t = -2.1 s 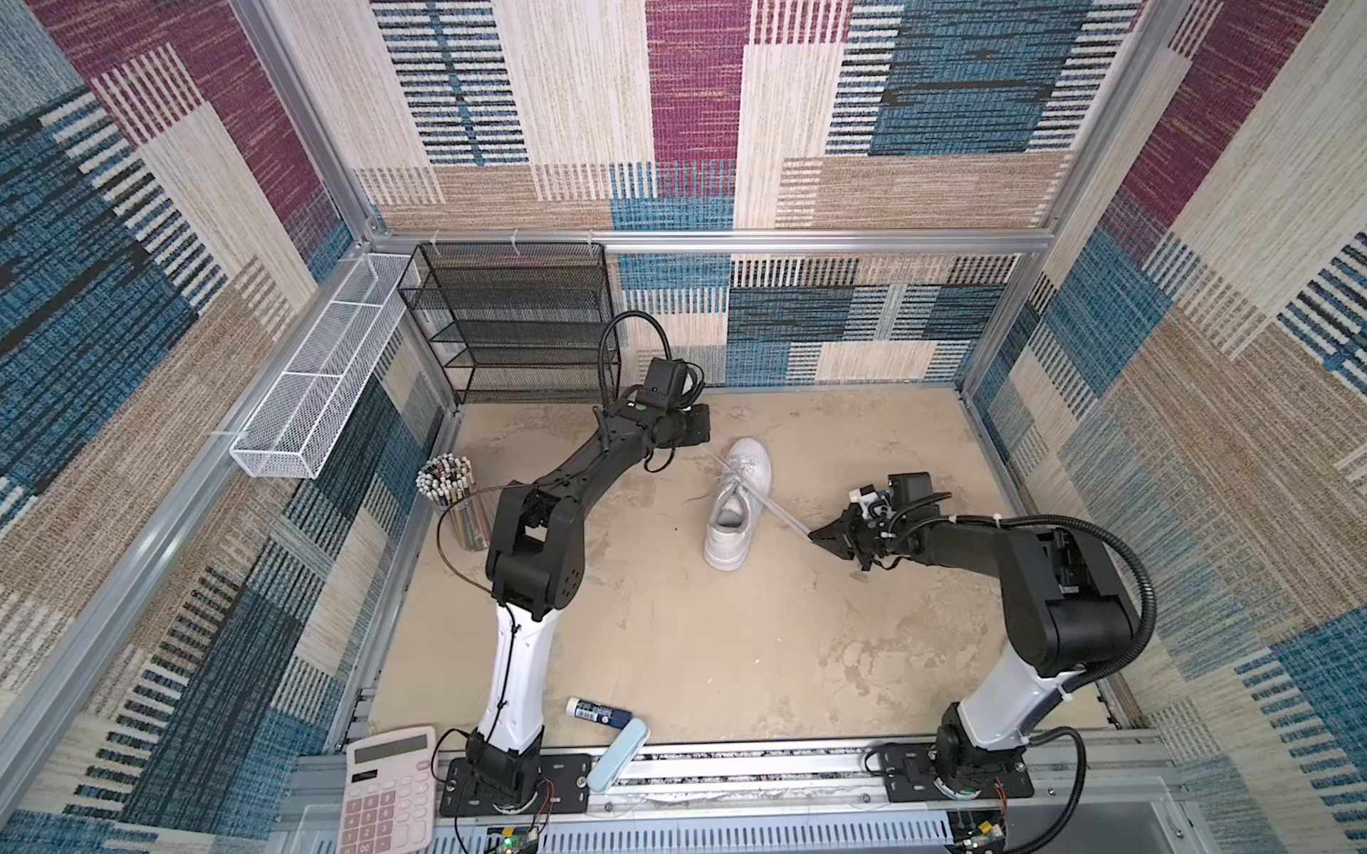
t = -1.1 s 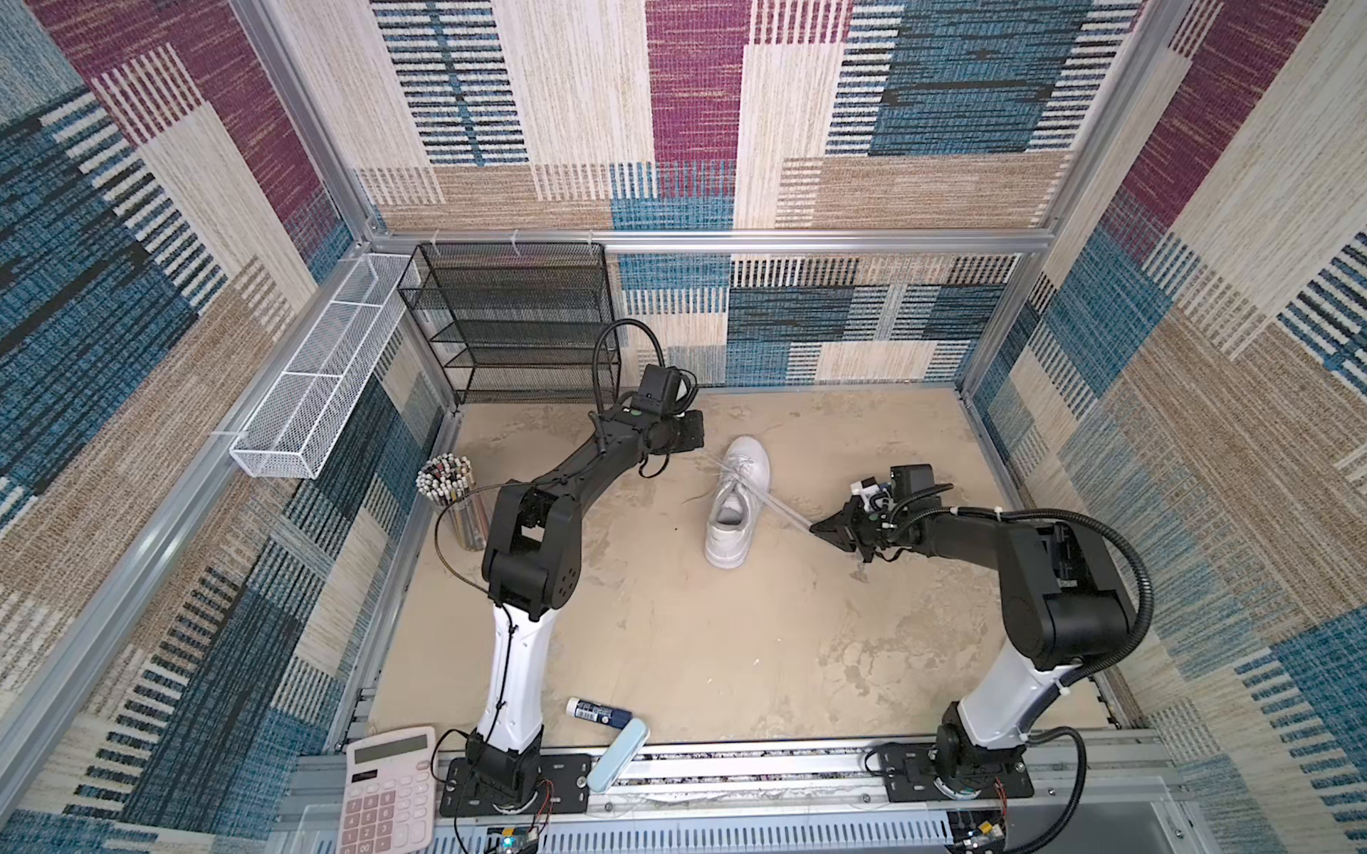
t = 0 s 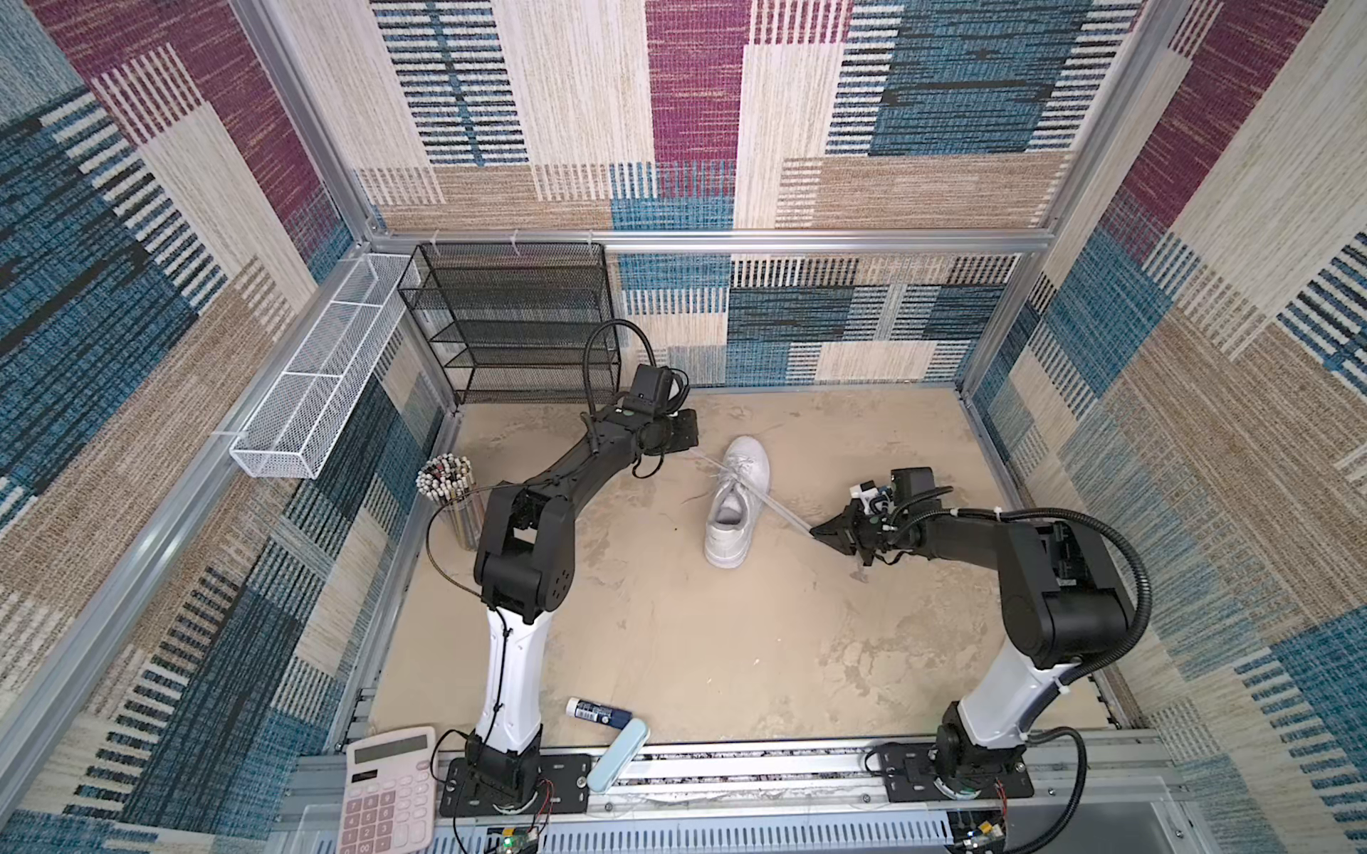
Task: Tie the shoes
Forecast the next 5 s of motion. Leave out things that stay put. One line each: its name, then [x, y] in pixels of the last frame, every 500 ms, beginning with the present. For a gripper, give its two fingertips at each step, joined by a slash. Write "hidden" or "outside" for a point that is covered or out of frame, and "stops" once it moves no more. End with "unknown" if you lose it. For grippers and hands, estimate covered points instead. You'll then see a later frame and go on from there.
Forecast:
robot's left gripper: [690, 434]/[690, 434] [691, 440]/[691, 440] [688, 439]/[688, 439] [692, 438]/[692, 438] [702, 440]/[702, 440] [684, 439]/[715, 431] [665, 472]/[682, 466] [674, 505]/[692, 492] [681, 503]/[697, 486] [705, 482]/[713, 469] [714, 479]/[721, 466]
robot's right gripper: [812, 533]/[812, 534] [815, 533]/[815, 534] [816, 533]/[816, 533] [818, 529]/[818, 530] [812, 513]/[820, 527] [822, 512]/[834, 527] [809, 461]/[824, 470] [805, 452]/[821, 458] [798, 443]/[813, 448] [765, 462]/[778, 459] [762, 460]/[774, 456]

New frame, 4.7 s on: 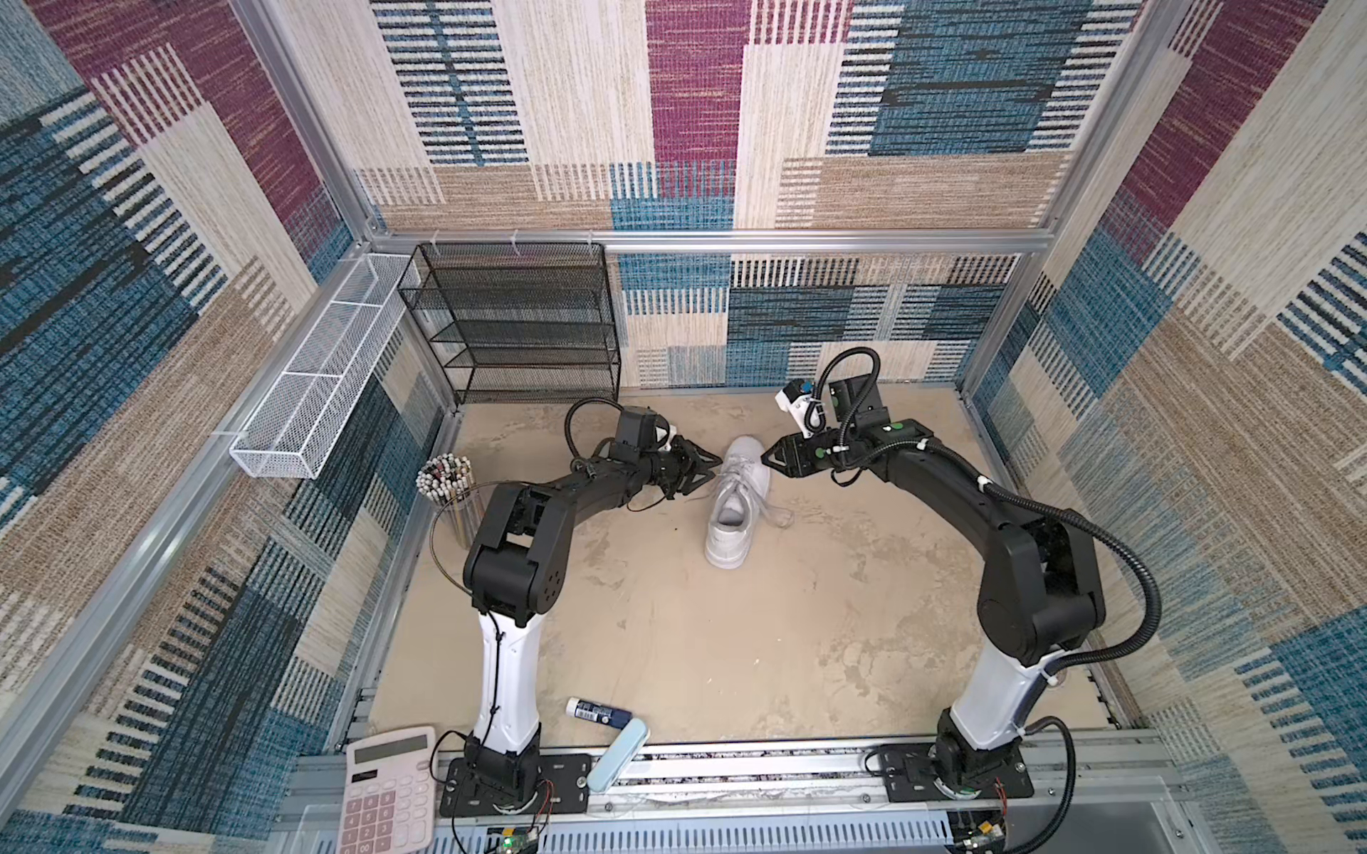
robot's left gripper: [713, 474]/[721, 461] [714, 479]/[720, 466] [721, 473]/[725, 464] [722, 469]/[722, 468] [719, 465]/[719, 465] [716, 462]/[716, 462] [709, 463]/[709, 463] [694, 465]/[694, 465] [676, 470]/[676, 470] [668, 470]/[668, 470] [685, 482]/[686, 480]
robot's right gripper: [762, 459]/[775, 456] [761, 460]/[773, 457] [759, 462]/[771, 459] [754, 476]/[766, 472] [738, 472]/[749, 466] stops

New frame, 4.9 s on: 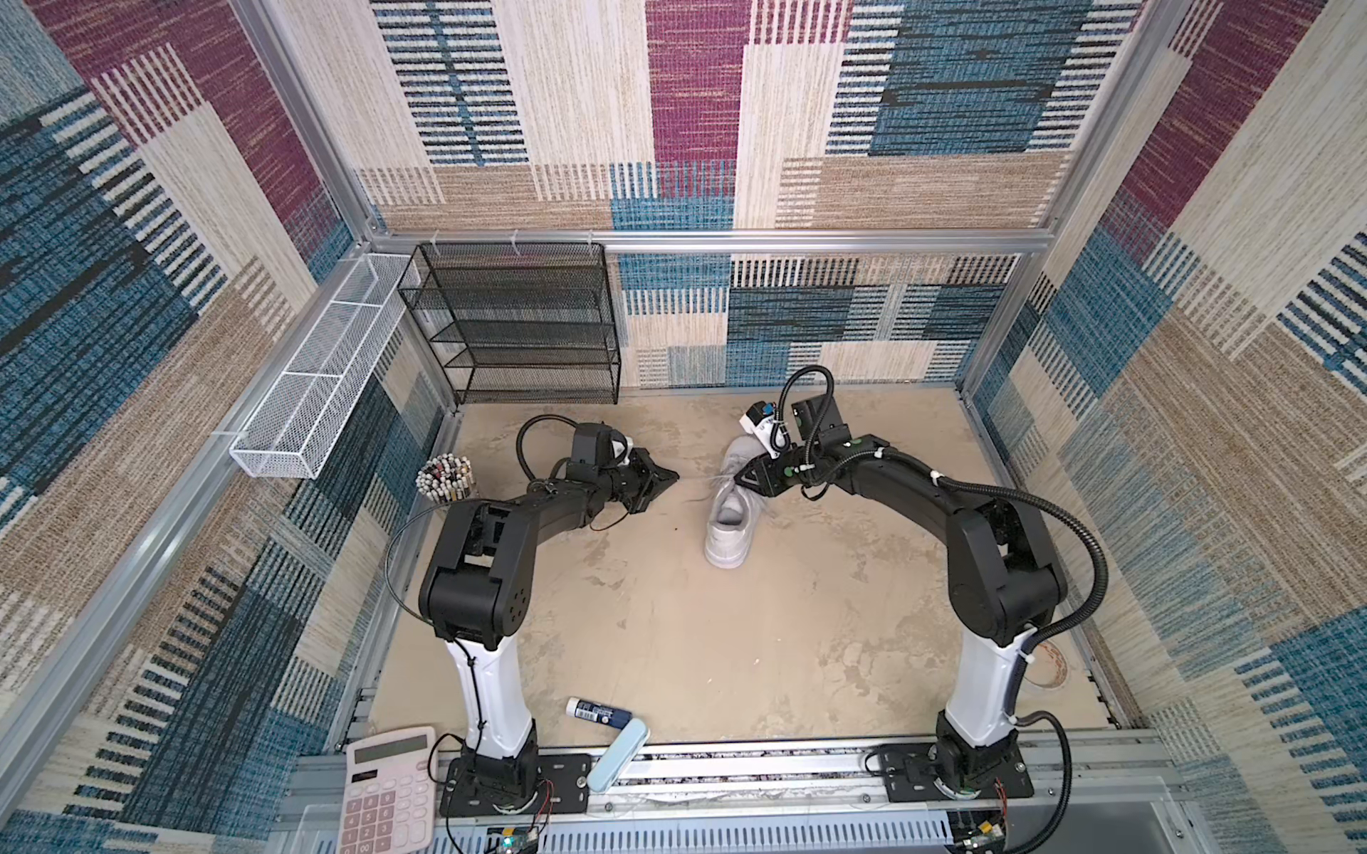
robot's left gripper: [678, 477]/[678, 477] [678, 507]/[689, 488] [673, 505]/[684, 490] [690, 507]/[702, 491] [699, 508]/[709, 491] [706, 497]/[706, 496] [704, 489]/[704, 489] [702, 487]/[702, 487] [701, 482]/[701, 482] [702, 460]/[702, 460] [722, 429]/[722, 429]
robot's right gripper: [735, 480]/[744, 475] [736, 472]/[746, 467] [739, 471]/[749, 465] [744, 467]/[754, 462] [748, 466]/[758, 461] [745, 454]/[755, 449] [733, 451]/[744, 448] [729, 467]/[739, 466] [733, 463]/[734, 463] [727, 466]/[727, 466] [720, 463]/[731, 461]

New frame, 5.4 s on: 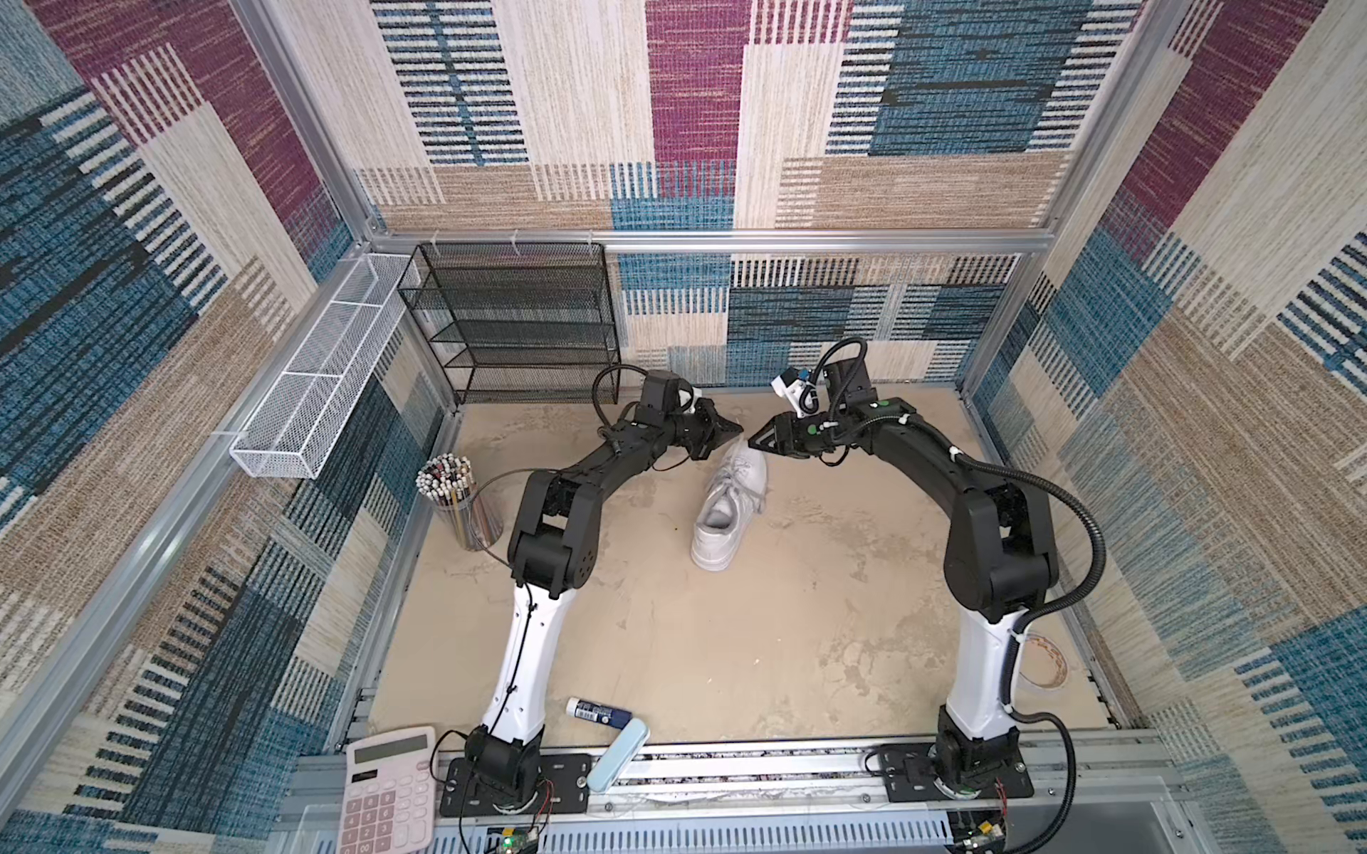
robot's left gripper: [741, 428]/[741, 428] [747, 431]/[747, 431] [747, 430]/[747, 430] [733, 428]/[743, 409] [686, 441]/[700, 421] [687, 495]/[698, 482] [704, 520]/[711, 512] [716, 531]/[722, 523] [694, 449]/[714, 447] [724, 447]/[733, 468] [735, 455]/[736, 475]
robot's right gripper: [751, 443]/[761, 445] [743, 441]/[752, 446] [738, 441]/[743, 444] [741, 447]/[742, 447] [760, 462]/[761, 462] [777, 469]/[778, 470] [770, 475]/[770, 475] stops

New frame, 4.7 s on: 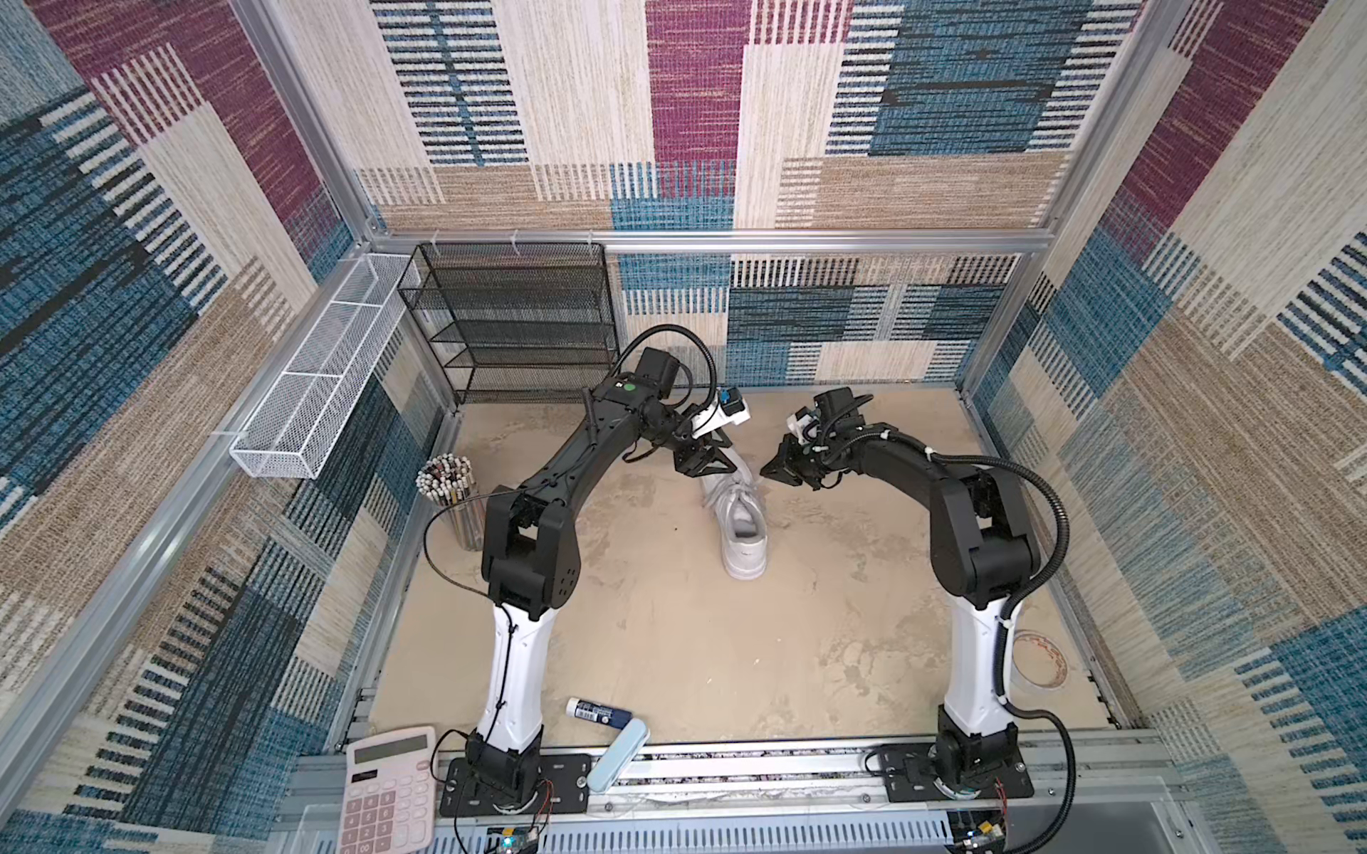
robot's left gripper: [731, 446]/[735, 469] [736, 461]/[738, 479] [738, 467]/[739, 483] [737, 475]/[737, 475] [729, 481]/[729, 481] [728, 477]/[728, 477] [735, 486]/[735, 486] stops
robot's right gripper: [762, 472]/[763, 472] [764, 470]/[764, 471] [763, 469]/[763, 470] [765, 471]/[766, 471] [775, 472]/[776, 472] [775, 475]/[775, 476] [781, 472]/[791, 480] [789, 466]/[799, 463] [753, 482]/[758, 470] [754, 493]/[758, 481] [748, 493]/[751, 485]

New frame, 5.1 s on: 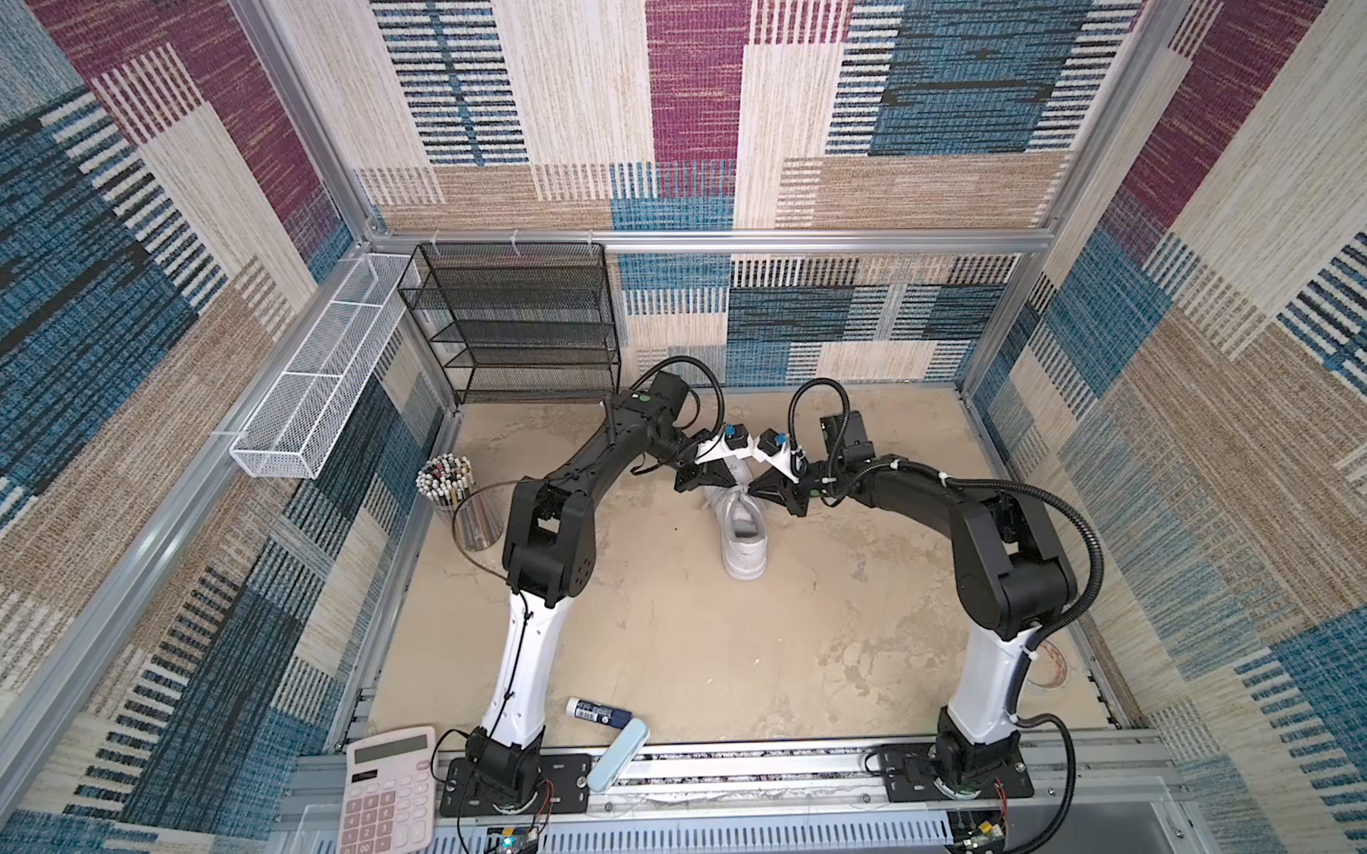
robot's right gripper: [748, 492]/[749, 488] [750, 490]/[750, 489] [758, 493]/[758, 493] [763, 495]/[763, 495] [766, 497]/[767, 497] [767, 501]/[767, 501] [769, 502]/[769, 502] stops

